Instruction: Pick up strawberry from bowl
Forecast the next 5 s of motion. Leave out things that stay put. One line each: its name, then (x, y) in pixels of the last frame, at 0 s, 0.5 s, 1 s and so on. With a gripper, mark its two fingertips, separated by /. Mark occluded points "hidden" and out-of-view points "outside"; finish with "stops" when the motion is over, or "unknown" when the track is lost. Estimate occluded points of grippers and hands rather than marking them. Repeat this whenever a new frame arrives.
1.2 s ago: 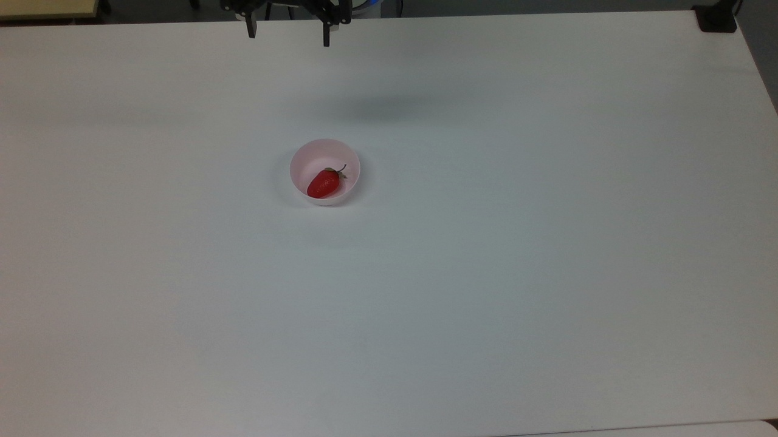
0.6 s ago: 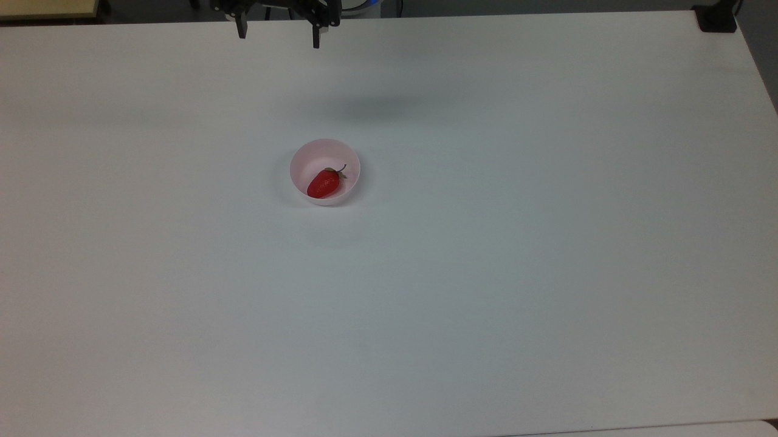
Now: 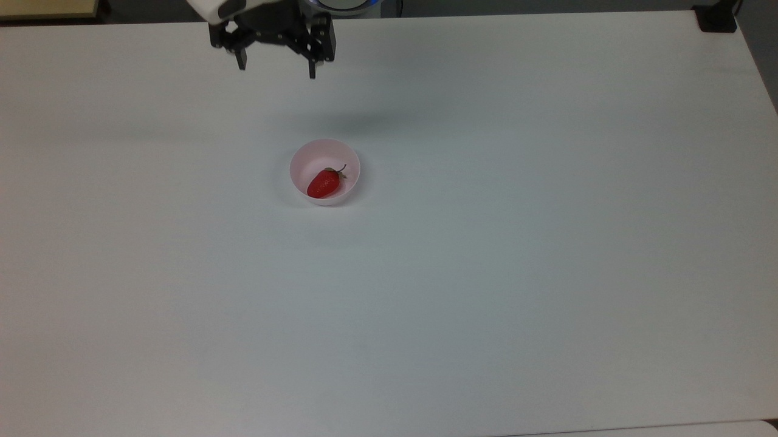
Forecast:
red strawberry: (325, 183) (325, 183) (325, 183) (326, 184) (330, 185) (319, 168) (263, 168) (208, 184) (190, 199) stops
gripper: (248, 66)/(311, 74) (266, 118)/(319, 125) (307, 160)/(347, 170) (320, 177)/(357, 186) (324, 180)/(350, 186) (316, 162)/(340, 167) (266, 152)/(292, 154) (188, 179)/(214, 181) (181, 195)/(209, 196) (166, 161)/(226, 169) (256, 97)/(318, 110)

